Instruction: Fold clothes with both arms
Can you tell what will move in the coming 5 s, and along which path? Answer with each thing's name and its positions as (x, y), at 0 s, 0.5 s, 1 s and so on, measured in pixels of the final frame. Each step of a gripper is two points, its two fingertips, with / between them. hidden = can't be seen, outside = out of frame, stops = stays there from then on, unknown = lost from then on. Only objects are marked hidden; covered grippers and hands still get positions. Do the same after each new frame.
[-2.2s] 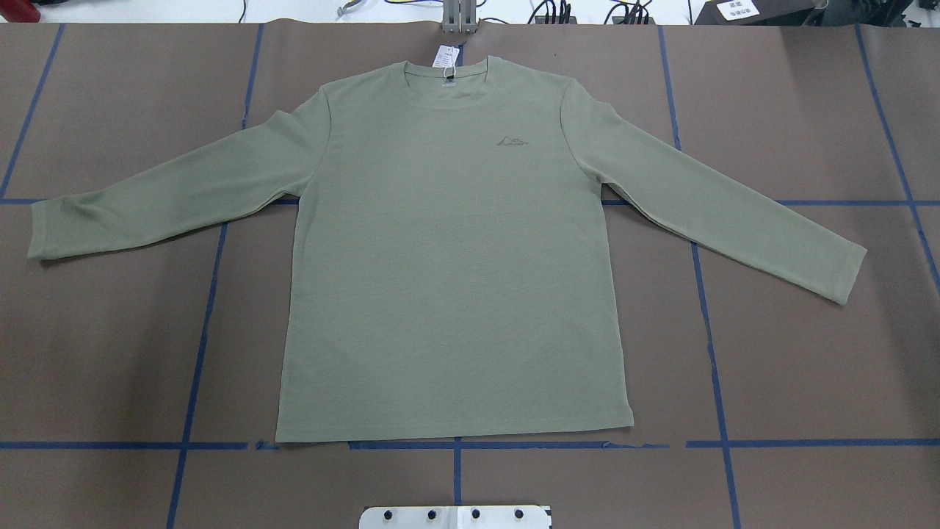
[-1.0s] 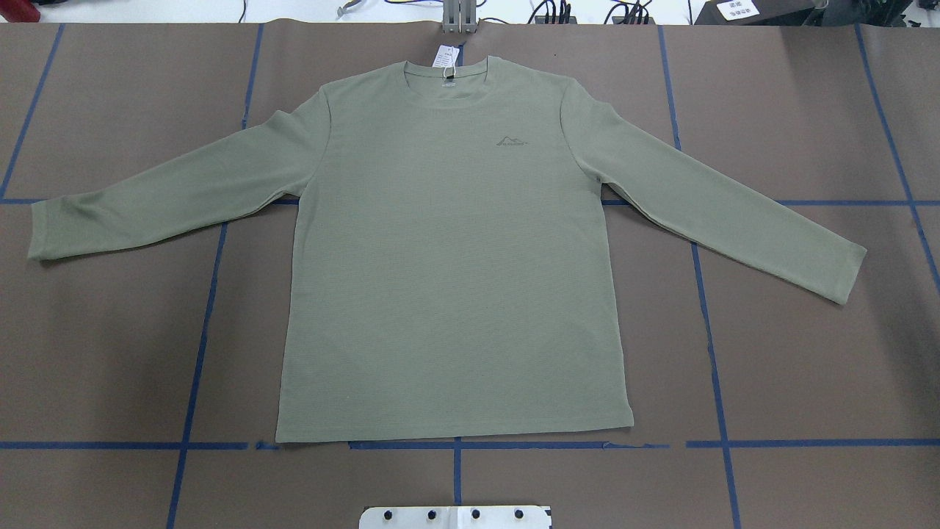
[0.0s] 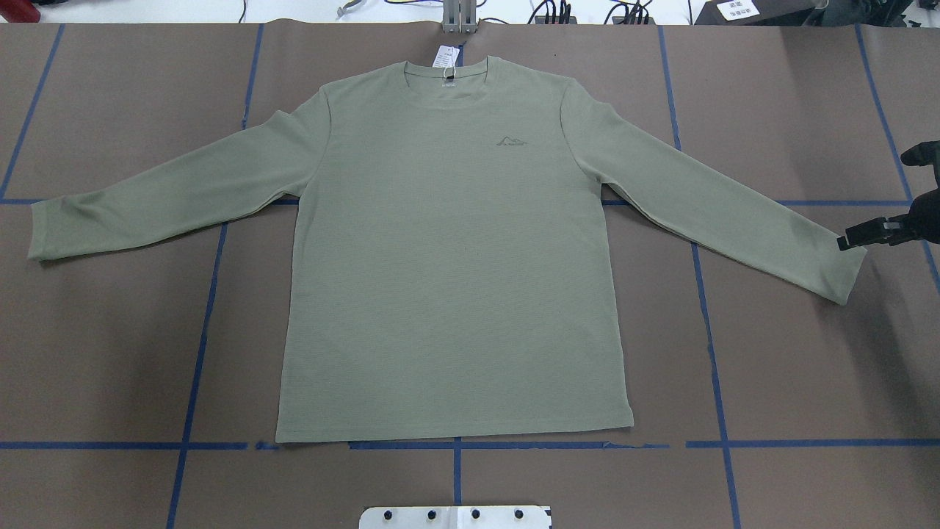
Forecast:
green long-sleeve shirt: (454, 244) (454, 244) (454, 244) (454, 244) (453, 244) (453, 244) (450, 244) (442, 244) (430, 244) (422, 247) (417, 248)
robot's right gripper: (840, 246)/(886, 242) (835, 258)/(881, 254) (828, 263)/(873, 258) (827, 268)/(872, 263) (831, 269)/(862, 266) (839, 263)/(841, 263) (804, 218)/(805, 218) (677, 121)/(678, 121) (484, 97)/(486, 97) (375, 159)/(378, 159) (324, 177)/(328, 175)

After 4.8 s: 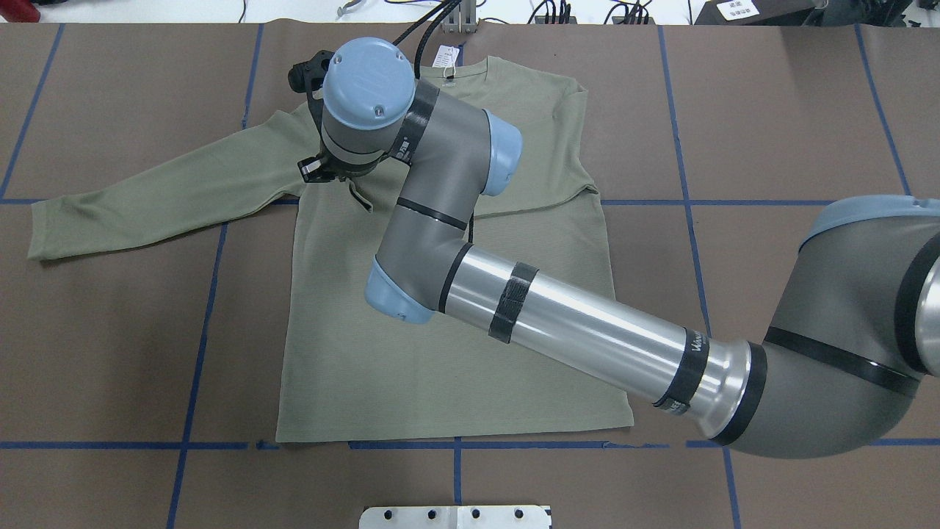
robot's left gripper: outside outside outside outside outside/(42, 218) (3, 228)/(56, 218) (11, 228)/(62, 219) (14, 232)/(62, 224) (31, 230)/(54, 226) (49, 223)/(50, 223) (93, 188)/(94, 188)
robot's right gripper: (341, 175)/(343, 174) (292, 172)/(318, 165) (276, 170)/(337, 163) (390, 156)/(450, 153) (526, 153)/(585, 144) (557, 154)/(617, 145) (563, 155)/(622, 145) (563, 154)/(623, 145) (563, 153)/(623, 144) (569, 155)/(630, 146) (611, 170)/(671, 163)

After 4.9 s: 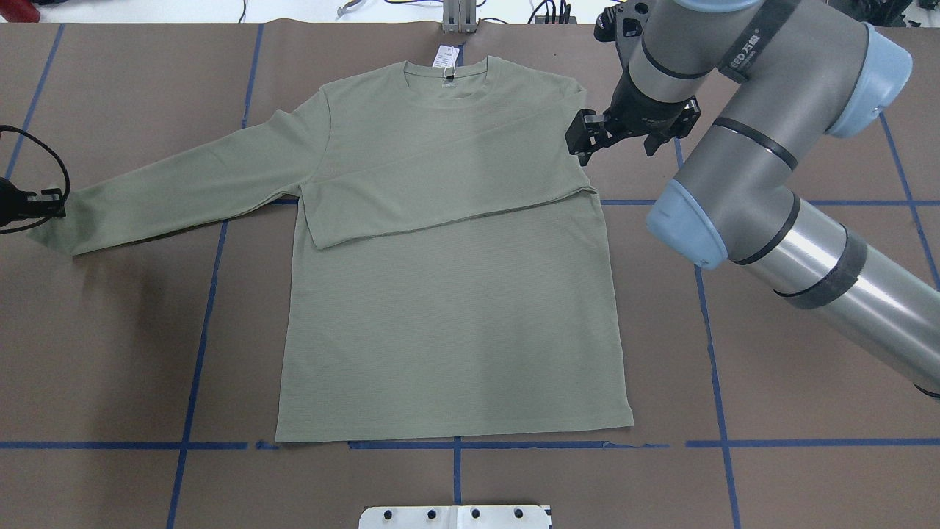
green long-sleeve shirt: (419, 248) (432, 250) (449, 253) (454, 259) stops
robot's left gripper: (80, 198)/(81, 197) (192, 129)/(194, 129) (379, 98)/(381, 97) (527, 136)/(529, 135) (546, 170)/(550, 167) (554, 224)/(605, 200) (477, 219)/(533, 199) (339, 226)/(401, 219) (287, 224)/(351, 222) stops
robot's right gripper: (600, 167)/(661, 159) (683, 176)/(742, 168) (764, 180)/(823, 172) (794, 181)/(854, 174) (794, 180)/(853, 173) (789, 177)/(848, 170) (741, 195)/(800, 193) (656, 297)/(714, 301) (615, 388)/(672, 392) (590, 406)/(646, 408) (592, 416)/(641, 417)

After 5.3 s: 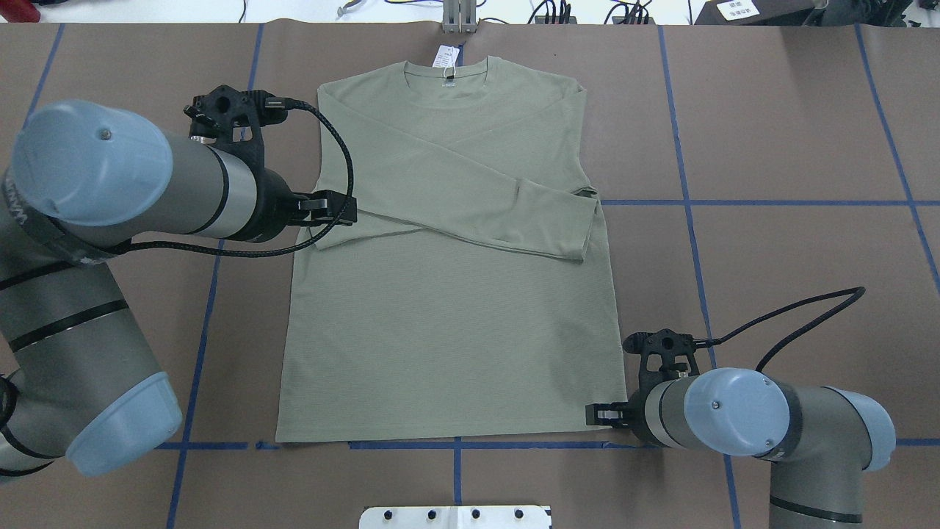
robot's left gripper: (283, 220)/(347, 217) (282, 220)/(347, 218) (272, 228)/(336, 226) (243, 311)/(305, 305) (250, 396)/(310, 384) (262, 439)/(320, 425) (262, 444)/(314, 431) (267, 440)/(310, 429) (276, 434)/(306, 427) (296, 430)/(299, 429) (300, 429)/(301, 428)
robot's right gripper: (595, 417)/(643, 418) (608, 419)/(625, 420) (611, 419)/(613, 419) (598, 415)/(600, 415) (595, 412)/(598, 412) (596, 408)/(598, 408) stops

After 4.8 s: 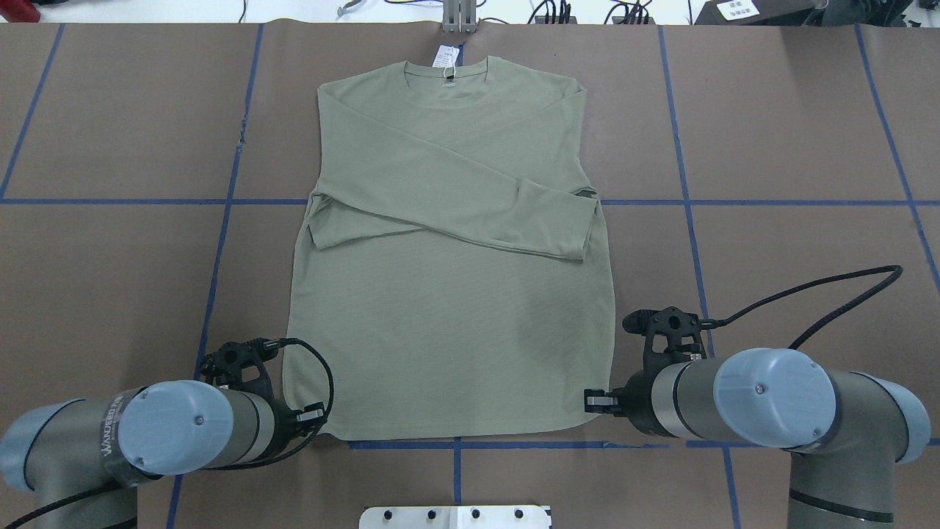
green long-sleeve shirt: (452, 259) (455, 273) (465, 340) (463, 344) (460, 296) (457, 251) (456, 242) stops
robot's left gripper: (301, 428)/(303, 427) (297, 442)/(298, 442) outside (273, 503)/(276, 503) (277, 329)/(279, 329) (280, 222)/(282, 221) (287, 185)/(288, 185) (281, 172)/(283, 171) (290, 167)/(291, 166) (288, 166)/(299, 164) (267, 166)/(320, 155)
robot's right gripper: (598, 405)/(600, 405) (621, 427)/(623, 427) (667, 493)/(669, 493) (663, 448)/(665, 449) (638, 304)/(640, 305) (601, 205)/(603, 206) (589, 157)/(591, 158) (599, 142)/(600, 143) (600, 134)/(601, 135) (595, 134)/(602, 137) (573, 133)/(620, 152)

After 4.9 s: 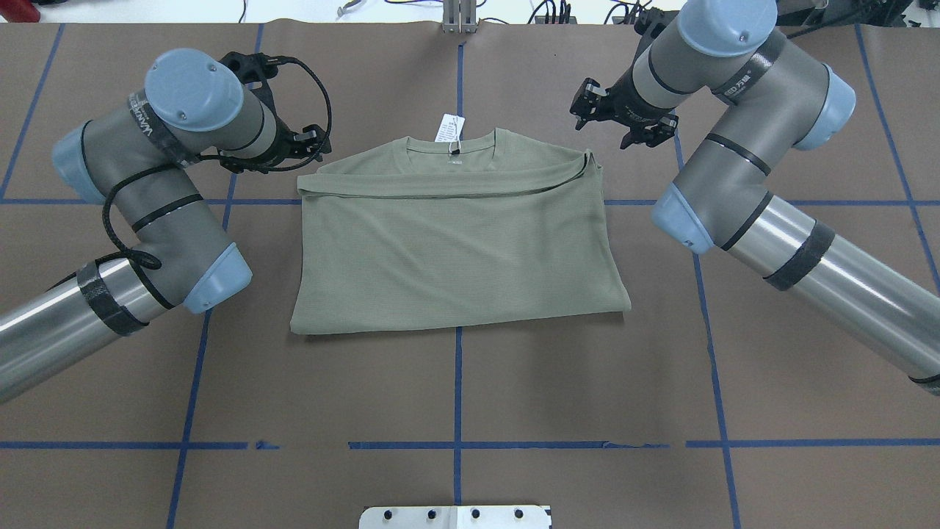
green long-sleeve shirt: (458, 237) (458, 237) (458, 237) (458, 237) (458, 238) (496, 280) (538, 326) (552, 361) stops
robot's left gripper: (269, 167)/(318, 156) (270, 162)/(323, 151) (273, 159)/(328, 147) (275, 157)/(329, 146) (277, 156)/(332, 144) (277, 155)/(333, 143) (275, 154)/(332, 141) (277, 153)/(334, 140) (294, 201)/(352, 188) (354, 330)/(409, 306) (366, 376)/(418, 349)
robot's right gripper: (578, 130)/(618, 147) (570, 211)/(621, 227) (585, 270)/(636, 281) (590, 289)/(629, 296) (624, 305)/(625, 305) (642, 351)/(643, 351) (668, 482)/(669, 482) outside (632, 473)/(682, 478) (629, 325)/(688, 344) (631, 293)/(689, 315)

